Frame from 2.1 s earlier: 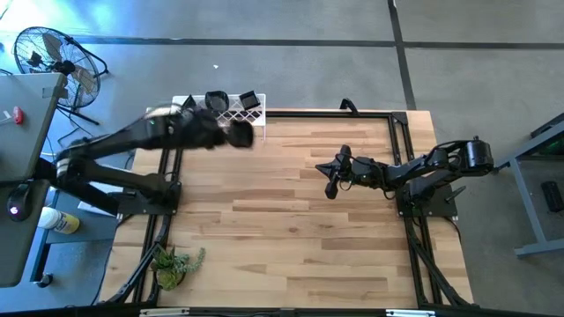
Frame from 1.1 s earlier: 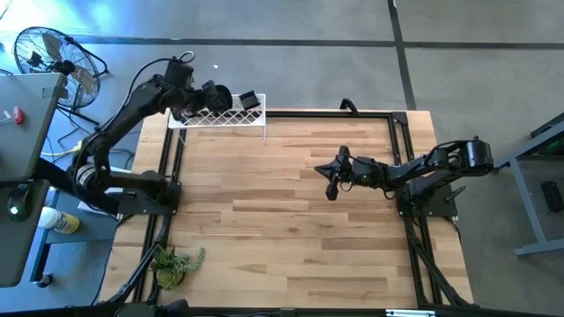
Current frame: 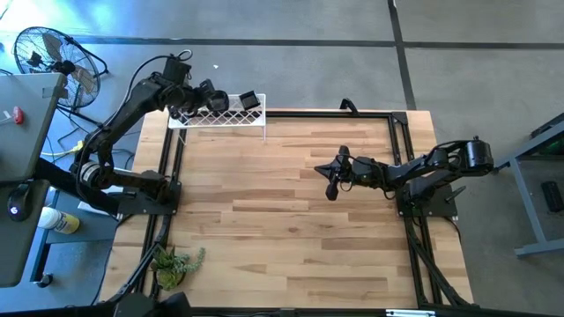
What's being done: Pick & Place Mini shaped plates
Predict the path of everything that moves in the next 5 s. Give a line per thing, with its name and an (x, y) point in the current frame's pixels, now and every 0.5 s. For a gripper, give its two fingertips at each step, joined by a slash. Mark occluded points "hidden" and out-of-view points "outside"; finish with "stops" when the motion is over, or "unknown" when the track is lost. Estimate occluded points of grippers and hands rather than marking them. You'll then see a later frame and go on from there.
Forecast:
robot's left gripper: (204, 103)/(208, 101) (191, 100)/(191, 100) (184, 106)/(184, 106) (182, 108)/(182, 108) (186, 103)/(186, 103) (245, 119)/(245, 119) (264, 160)/(264, 160) (257, 165)/(257, 165) (241, 172)/(242, 173) (224, 166)/(224, 166) (224, 166)/(224, 166)
robot's right gripper: (314, 168)/(314, 168) (314, 168)/(315, 168) (314, 168)/(315, 168) (314, 168)/(315, 168) (315, 168)/(315, 168) (315, 169)/(315, 169) (324, 173)/(324, 173) (347, 163)/(347, 163) (355, 162)/(355, 162) (355, 163)/(355, 163) (357, 156)/(357, 156)

